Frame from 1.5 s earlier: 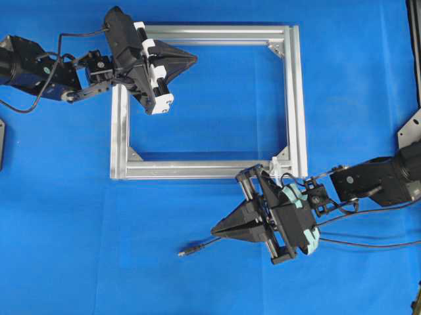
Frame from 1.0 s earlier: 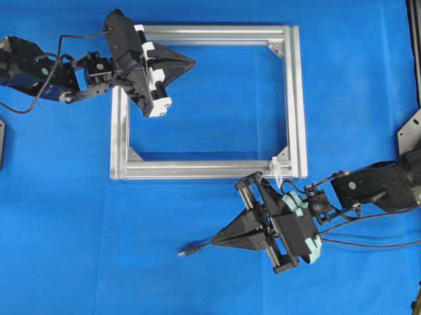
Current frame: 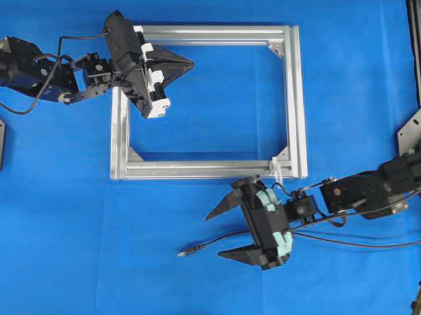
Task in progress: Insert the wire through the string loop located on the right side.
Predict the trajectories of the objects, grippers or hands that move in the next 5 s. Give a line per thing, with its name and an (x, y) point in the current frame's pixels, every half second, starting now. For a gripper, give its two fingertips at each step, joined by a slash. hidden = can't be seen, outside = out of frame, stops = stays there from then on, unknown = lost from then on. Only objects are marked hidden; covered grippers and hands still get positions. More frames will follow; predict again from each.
black wire with plug: (299, 235) (299, 234) (298, 234) (297, 233) (297, 232) (297, 232) (299, 230) (305, 226) (338, 203) (357, 192) (356, 176)
robot's right gripper: (219, 261)/(206, 219) (212, 258)/(203, 222) (207, 240)/(207, 239) (206, 240)/(206, 239) (209, 240)/(208, 239) (209, 240)/(209, 239) (209, 241)/(209, 240) (224, 235)/(223, 234) (292, 212)/(291, 211) (330, 200)/(330, 199) (326, 182)/(326, 181)

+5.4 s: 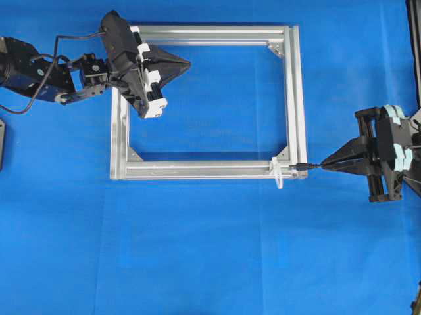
black wire with plug: (355, 164) (355, 164) (355, 164) (355, 164) (355, 164) (349, 166) (336, 171) stops
robot's left gripper: (184, 68)/(185, 71) (184, 68)/(185, 71) (184, 68)/(185, 71) (184, 68)/(185, 71) (184, 68)/(185, 71) (184, 68)/(185, 71) (184, 67)/(185, 70) (187, 73)/(187, 75) (193, 142)/(194, 145) (189, 179)/(189, 182) (235, 177)/(235, 180)
robot's right gripper: (324, 167)/(324, 166) (324, 167)/(324, 166) (324, 166)/(323, 165) (323, 166)/(323, 165) (323, 166)/(323, 165) (313, 166)/(313, 165) (283, 168)/(283, 167) stops

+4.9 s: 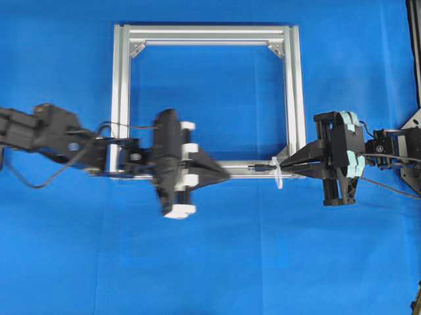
black wire with plug: (335, 171) (335, 171) (335, 171) (335, 171) (335, 172) (335, 172) (335, 172) (335, 171) (335, 168) (328, 169) (301, 176)
robot's left gripper: (224, 178)/(224, 181) (256, 177)/(256, 180) (258, 162)/(258, 195) (257, 157)/(257, 201) (260, 155)/(262, 197) (260, 155)/(262, 197) (260, 157)/(262, 196) (260, 171)/(260, 177) (260, 169)/(260, 175) (252, 169)/(252, 175) (197, 166)/(197, 172)
robot's right gripper: (282, 169)/(281, 168) (282, 169)/(282, 168) (281, 169)/(281, 168) (282, 169)/(282, 168) (282, 171)/(282, 170) (282, 171)/(282, 170) (282, 171)/(282, 170) (282, 173)/(282, 172) (285, 191)/(282, 157) (286, 196)/(282, 153) (286, 196)/(282, 153)

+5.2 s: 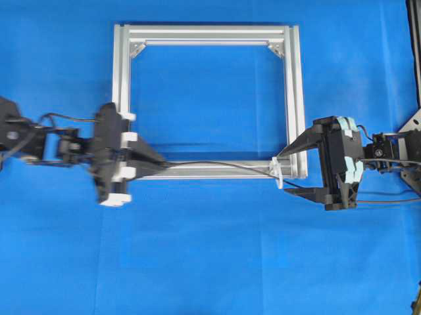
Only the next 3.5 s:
black wire with plug: (283, 180) (257, 177) (251, 177) (258, 175) (265, 172) stops
robot's left gripper: (159, 165)/(159, 171) (98, 163)/(97, 169) (89, 165)/(88, 172) (92, 151)/(86, 189) (95, 144)/(91, 184) (110, 143)/(104, 185) (111, 141)/(105, 184) (111, 140)/(106, 183)
robot's right gripper: (285, 196)/(281, 153) (284, 196)/(280, 153) (283, 196)/(280, 153) (284, 196)/(281, 153) (285, 196)/(281, 153) (292, 194)/(287, 147) (294, 192)/(289, 145) (294, 192)/(289, 144)

